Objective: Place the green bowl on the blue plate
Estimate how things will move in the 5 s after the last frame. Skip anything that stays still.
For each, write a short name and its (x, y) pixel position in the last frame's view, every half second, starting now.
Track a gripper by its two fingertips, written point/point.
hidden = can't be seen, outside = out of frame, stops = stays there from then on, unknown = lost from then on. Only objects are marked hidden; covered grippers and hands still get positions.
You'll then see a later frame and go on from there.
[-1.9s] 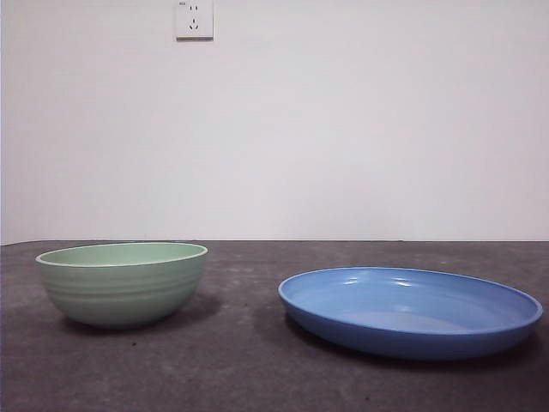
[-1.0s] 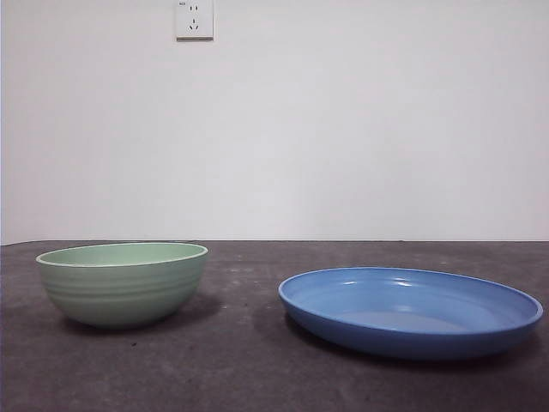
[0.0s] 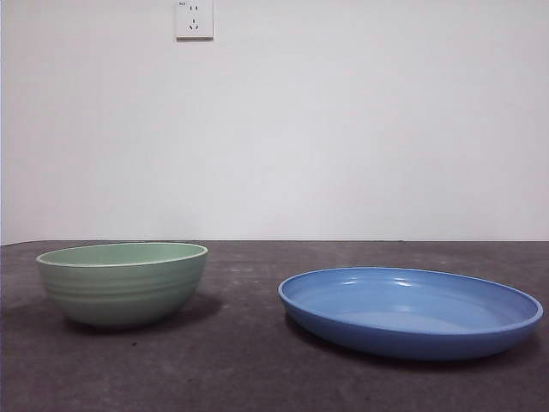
green bowl: (122, 284) (122, 284) (122, 284) (122, 284) (122, 284) (122, 284) (122, 284) (122, 284) (114, 284) (116, 262) (175, 203)
left gripper: outside outside (30, 9)/(36, 5) (20, 39)/(26, 33) (0, 80)/(13, 72) (0, 153)/(65, 127) (3, 240)/(86, 214) (18, 291)/(88, 272) (42, 295)/(67, 288) (56, 263)/(65, 260) (115, 199)/(124, 196)

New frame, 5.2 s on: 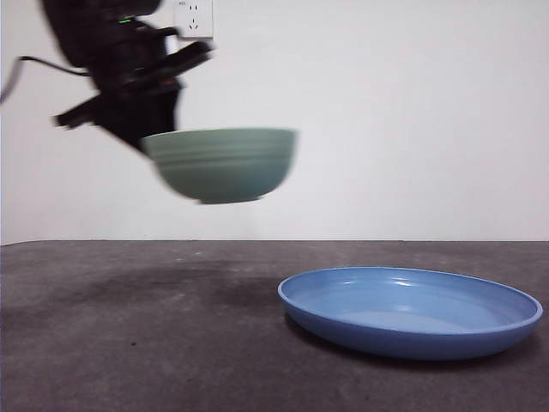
green bowl: (220, 165) (351, 190) (398, 263) (399, 282) stops
left gripper: (160, 164)/(170, 161) (283, 191)/(293, 188) (325, 255)/(335, 252) (323, 263)/(345, 257) (305, 223)/(383, 203) (256, 101)/(335, 56) outside outside outside outside outside

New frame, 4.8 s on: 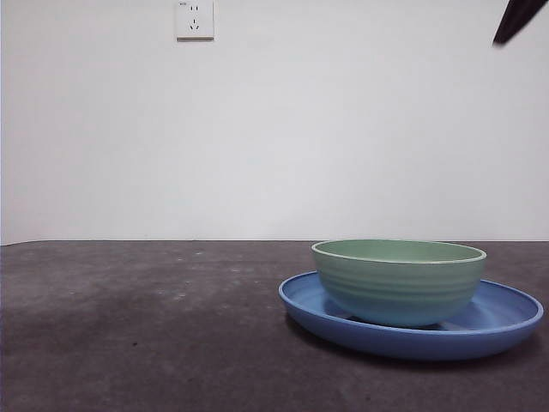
green bowl: (399, 282) (399, 282) (399, 282) (399, 282) (396, 279) (369, 245) (284, 236) (244, 264) (244, 284) stops
blue plate: (410, 312) (410, 312) (410, 312) (410, 312) (407, 308) (379, 270) (290, 262) (248, 294) (249, 316) stops
right gripper: (497, 44)/(547, 93) (480, 160)/(547, 209) (468, 225)/(546, 275) (471, 268)/(504, 289) (479, 292)/(493, 301) (455, 263)/(461, 267) (377, 248)/(383, 252) (335, 265)/(355, 274) (353, 199)/(402, 227) (401, 62)/(476, 114) outside

